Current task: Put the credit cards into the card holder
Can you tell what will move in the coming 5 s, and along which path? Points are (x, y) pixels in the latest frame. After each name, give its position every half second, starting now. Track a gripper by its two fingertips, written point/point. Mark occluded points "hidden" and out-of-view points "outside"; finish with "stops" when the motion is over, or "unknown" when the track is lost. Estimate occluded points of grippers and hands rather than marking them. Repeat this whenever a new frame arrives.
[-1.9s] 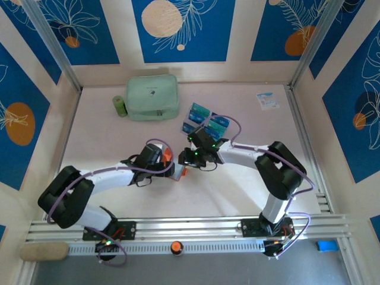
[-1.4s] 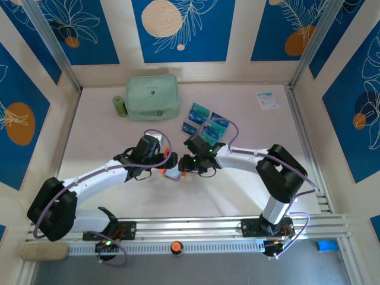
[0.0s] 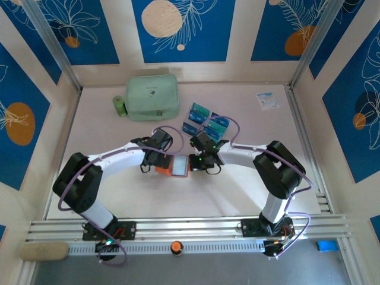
robot's left gripper: (144, 155)/(164, 161) (141, 164)/(161, 168) (148, 159)/(168, 161) (168, 154)/(186, 150) (162, 167)/(180, 164) (158, 167)/(176, 166) stops
robot's right gripper: (194, 166)/(194, 166) (193, 167)/(194, 167) (194, 168)/(194, 168) (193, 168)/(194, 168) (193, 169)/(194, 169) (193, 160)/(196, 160) (185, 159)/(186, 159) (190, 166)/(190, 166) (195, 168)/(195, 168) (185, 156)/(186, 156) (184, 160)/(184, 160)

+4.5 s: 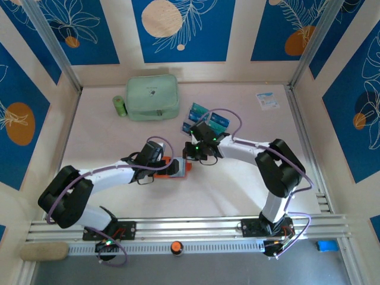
robot's left gripper: (157, 167)/(175, 166) (156, 167)/(175, 167) (154, 166)/(173, 167) (154, 166)/(173, 167) (154, 167)/(173, 168) (155, 167)/(167, 168) (157, 167)/(168, 167) (157, 167)/(169, 167) (157, 167)/(169, 167) (148, 160)/(168, 159) (140, 160)/(160, 158)
robot's right gripper: (185, 156)/(186, 156) (184, 160)/(184, 160) (184, 160)/(184, 160) (183, 158)/(183, 158) (179, 162)/(179, 162) (179, 162)/(179, 162) (177, 159)/(182, 161) (177, 158)/(185, 160) (174, 159)/(182, 161) (167, 154)/(175, 158) (158, 155)/(166, 158)

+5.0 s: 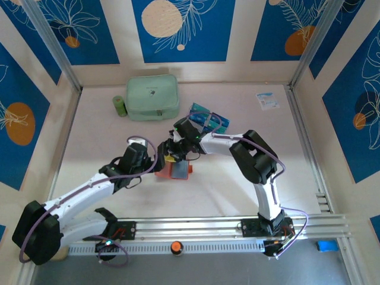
green credit card: hidden hidden hidden (209, 140) (209, 141) (209, 141) (209, 142) hidden hidden (181, 153) (175, 163)
robot's left gripper: (140, 160)/(160, 158) (139, 167)/(159, 166) (140, 170)/(160, 169) (140, 170)/(160, 169) (140, 170)/(160, 169) (140, 170)/(160, 169) (140, 170)/(160, 169) (140, 170)/(160, 169) (140, 169)/(160, 169) (138, 170)/(158, 169) (137, 170)/(157, 169)
robot's right gripper: (158, 154)/(166, 158) (159, 156)/(167, 160) (163, 151)/(171, 155) (195, 129)/(204, 128) (208, 136)/(214, 134) (209, 136)/(215, 133) (209, 138)/(212, 137) (207, 138)/(208, 138) (196, 135)/(196, 135) (181, 157)/(181, 157) (177, 161)/(178, 161)

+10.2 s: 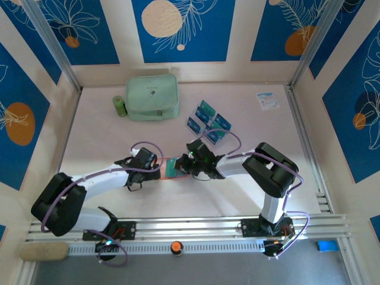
orange card holder: (171, 168) (171, 168) (171, 168) (171, 168) (170, 168) (170, 168) (171, 168) (176, 170) (182, 170) stops
green credit card: (172, 167) (171, 168) (170, 168) (169, 168) (167, 168) (166, 168) (168, 168) (173, 169) (179, 170) stops
robot's left gripper: (133, 174)/(154, 171) (133, 174)/(154, 171) (133, 174)/(154, 171) (133, 174)/(154, 171) (133, 174)/(154, 170) (133, 173)/(154, 169) (134, 169)/(155, 165) (136, 165)/(157, 162) (141, 166)/(162, 164) (146, 164)/(165, 163) (144, 168)/(163, 167)
robot's right gripper: (176, 166)/(176, 166) (174, 166)/(175, 166) (170, 164)/(177, 166) (172, 159)/(174, 159) (167, 166)/(167, 166) (176, 160)/(182, 160) (187, 167)/(195, 167) (197, 167)/(197, 167) (199, 164)/(205, 162) (189, 162)/(189, 162) (184, 167)/(184, 167)

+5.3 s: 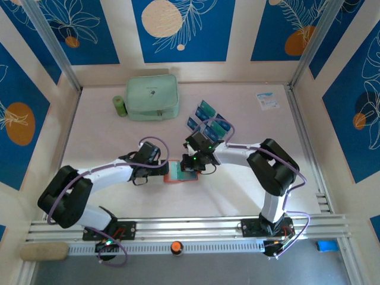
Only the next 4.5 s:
green credit card: (176, 171) (174, 171) (172, 172) (172, 172) (170, 173) stops
robot's left gripper: (143, 168)/(163, 167) (143, 168)/(163, 167) (139, 168)/(160, 166) (137, 172)/(157, 170) stops
robot's right gripper: (183, 170)/(183, 170) (177, 170)/(178, 170) (179, 166)/(180, 166) (177, 165)/(177, 165) (174, 168)/(175, 168) stops

